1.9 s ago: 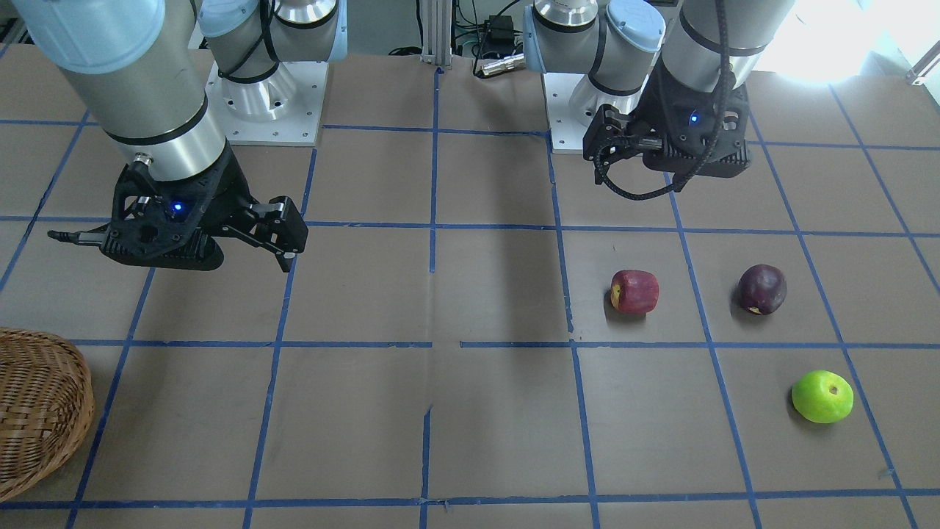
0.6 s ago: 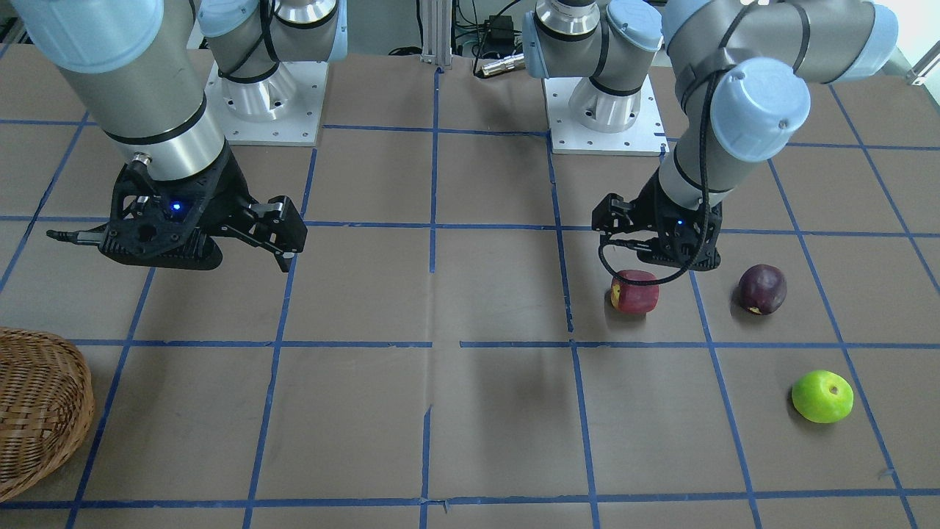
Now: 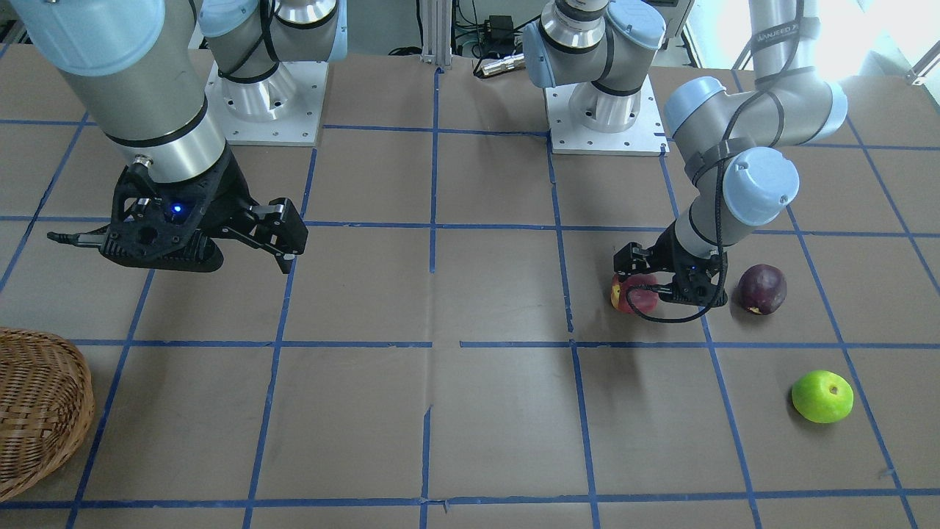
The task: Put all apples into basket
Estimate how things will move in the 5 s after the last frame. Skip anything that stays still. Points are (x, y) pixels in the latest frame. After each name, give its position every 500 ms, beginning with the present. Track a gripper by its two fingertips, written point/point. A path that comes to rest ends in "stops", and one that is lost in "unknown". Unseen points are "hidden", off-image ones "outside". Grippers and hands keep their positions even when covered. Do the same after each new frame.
red apple: (634, 292) (634, 292) (574, 287) (508, 281) hidden hidden (392, 306) stops
robot's left gripper: (670, 285)/(621, 279) (653, 309)/(609, 307) (634, 302)/(598, 300) (525, 294)/(486, 291) (435, 296)/(396, 293) (422, 311)/(371, 305) (495, 317)/(440, 311) (650, 318)/(591, 304) (775, 304)/(717, 281) (798, 304)/(751, 277) (779, 301)/(736, 277)
robot's right gripper: (287, 270)/(210, 265) (288, 270)/(210, 265) (288, 270)/(211, 265) (288, 270)/(210, 264) (288, 271)/(211, 265) (288, 271)/(210, 265) (288, 271)/(211, 266) (287, 275)/(211, 270) (310, 299)/(239, 293) (393, 331)/(332, 329) (422, 323)/(367, 332)

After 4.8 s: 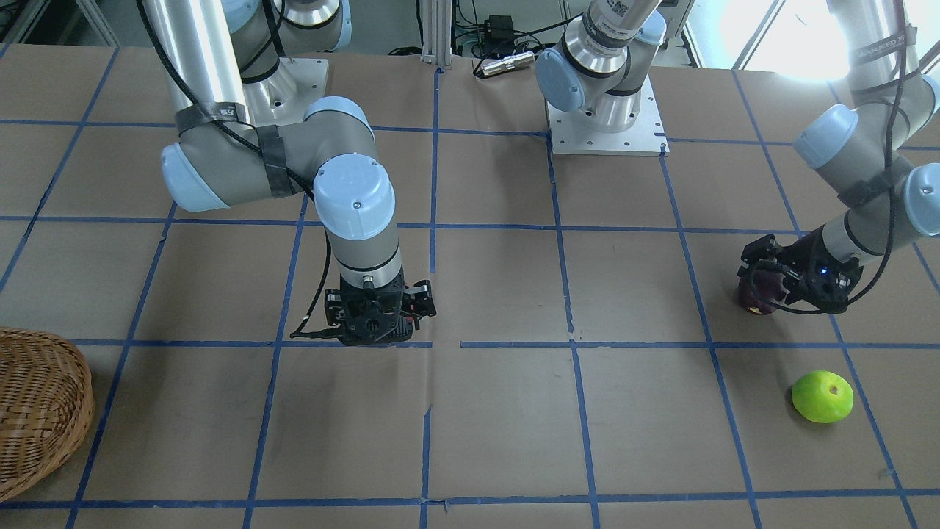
red apple: (392, 306) hidden (392, 308) (375, 316) (201, 355) (129, 377) (74, 397) (18, 417) (9, 424) stops
dark purple apple: (761, 289) (761, 289) (754, 288) (678, 294) (556, 308) (489, 317) (430, 325) (371, 334) stops
robot's left gripper: (783, 301)/(740, 275) (777, 304)/(737, 283) (766, 301)/(727, 283) (687, 304)/(646, 285) (578, 313)/(535, 299) (445, 334)/(399, 325) (397, 341)/(352, 335) (401, 321)/(347, 313) (556, 310)/(496, 300) (760, 323)/(692, 304) (833, 373)/(774, 343)
robot's right gripper: (414, 326)/(357, 331) (426, 312)/(373, 325) (421, 301)/(373, 313) (394, 314)/(355, 321) (242, 353)/(196, 350) (61, 387)/(11, 386) outside outside (76, 396)/(1, 409) (291, 371)/(222, 380) (395, 348)/(335, 351)

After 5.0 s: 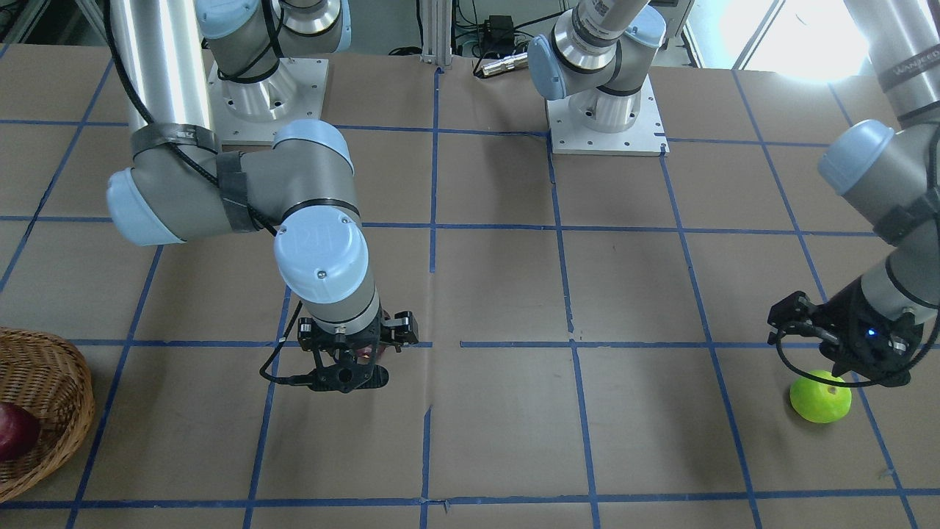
dark purple apple: (366, 332) hidden hidden hidden (188, 379) hidden hidden hidden hidden hidden hidden
green apple: (822, 397) (820, 397) (823, 400) (784, 401) (655, 376) (519, 336) hidden hidden (401, 275) stops
robot's left gripper: (829, 369)/(769, 340) (863, 405)/(806, 371) (847, 411)/(797, 380) (839, 416)/(790, 391) (676, 385)/(626, 368) (513, 322)/(463, 323) (435, 281)/(390, 287) (437, 285)/(384, 286) (569, 319)/(506, 311) (660, 255)/(588, 242) (675, 233)/(605, 221)
robot's right gripper: (393, 349)/(333, 352) (395, 345)/(340, 348) (394, 342)/(349, 346) (337, 363)/(288, 367) (138, 413)/(79, 417) outside outside (4, 407)/outside (191, 360)/(127, 367) (384, 308)/(329, 302) (419, 296)/(369, 287)

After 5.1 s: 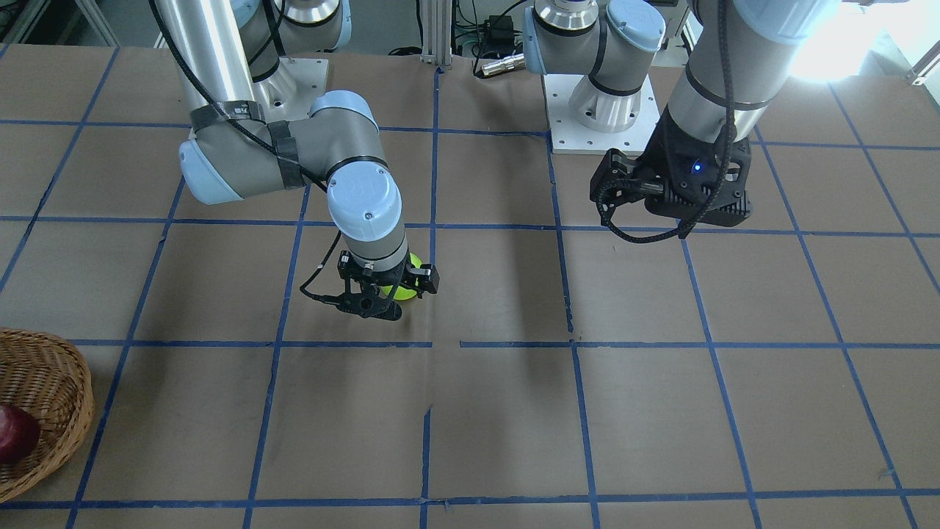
green apple: (401, 275) (400, 277) (399, 278) (347, 291) (247, 315) (151, 338) hidden hidden hidden hidden hidden
robot's right gripper: (419, 294)/(369, 285) (420, 296)/(372, 288) (420, 292)/(375, 287) (404, 298)/(361, 295) (350, 312)/(303, 309) (178, 361)/(121, 367) outside outside outside outside (166, 276)/(76, 279)

